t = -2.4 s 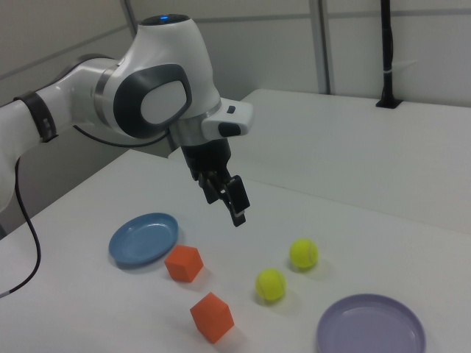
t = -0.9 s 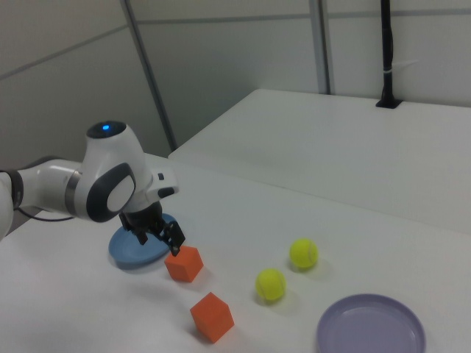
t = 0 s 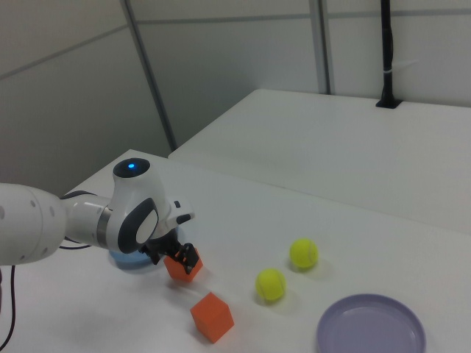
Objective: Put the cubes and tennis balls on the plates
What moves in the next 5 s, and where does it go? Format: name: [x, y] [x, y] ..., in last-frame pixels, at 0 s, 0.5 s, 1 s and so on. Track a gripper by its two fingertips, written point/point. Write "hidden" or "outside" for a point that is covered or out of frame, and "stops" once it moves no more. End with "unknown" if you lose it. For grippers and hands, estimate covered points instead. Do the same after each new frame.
orange cube: [184, 263] [181, 263] [167, 246] [151, 229] [138, 231] [142, 236] [141, 238] [139, 240] hidden hidden hidden
gripper: [188, 271]/[158, 262] [193, 265]/[165, 258] [192, 255]/[172, 250] [153, 227]/[134, 221] [147, 233]/[130, 226] [150, 235]/[129, 224] [150, 242]/[131, 230] [189, 254]/[171, 239] [215, 289]/[192, 269] [225, 314]/[200, 293] [222, 317]/[196, 296]

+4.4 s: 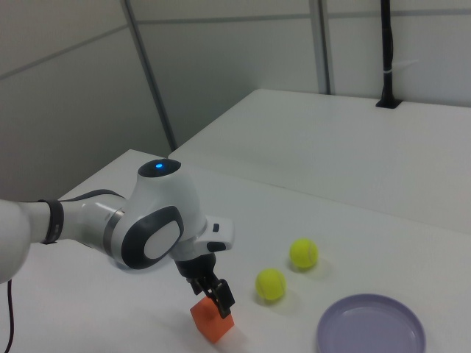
orange cube: [212, 317] [212, 318] [212, 318] [207, 301] [177, 251] [150, 225] [137, 227] [129, 228] stops
gripper: [225, 314]/[200, 293] [222, 315]/[196, 294] [227, 329]/[201, 308] [221, 314]/[205, 299] [187, 251]/[171, 239] [158, 222]/[142, 212] [149, 229]/[135, 220] [139, 233]/[125, 224] [141, 234]/[124, 220] [150, 212]/[131, 195] [220, 229]/[201, 209]

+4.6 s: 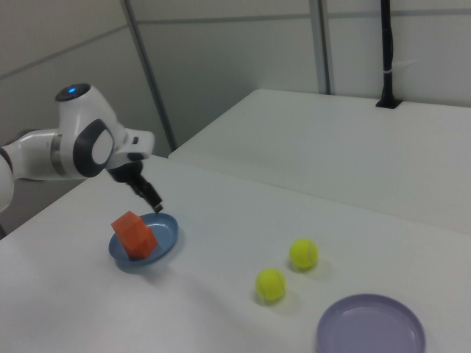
yellow tennis ball: [271, 285] [271, 285] [271, 285] [271, 285] [284, 289] [317, 298] [337, 310] [345, 324] [351, 334] stops
gripper: [160, 209]/[142, 193] [233, 239]/[214, 217] [264, 282]/[244, 258] [279, 293]/[259, 269] [281, 296]/[265, 277] [315, 296]/[298, 277] [356, 334]/[336, 310] [366, 327]/[337, 294] [333, 274]/[307, 245] [317, 261]/[293, 236] [314, 263]/[291, 240]

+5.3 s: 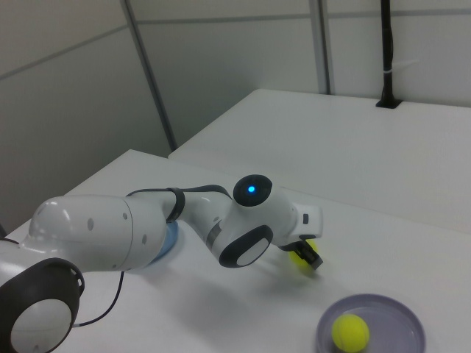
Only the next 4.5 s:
yellow tennis ball: [303, 252] [330, 274] [357, 296] [384, 318] [381, 320] stops
gripper: [313, 263]/[296, 246] [343, 250]/[324, 232] [387, 312]/[369, 287] [392, 328]/[370, 297] [349, 283]/[322, 246] [273, 239]/[247, 210] [251, 226]/[225, 198] stops

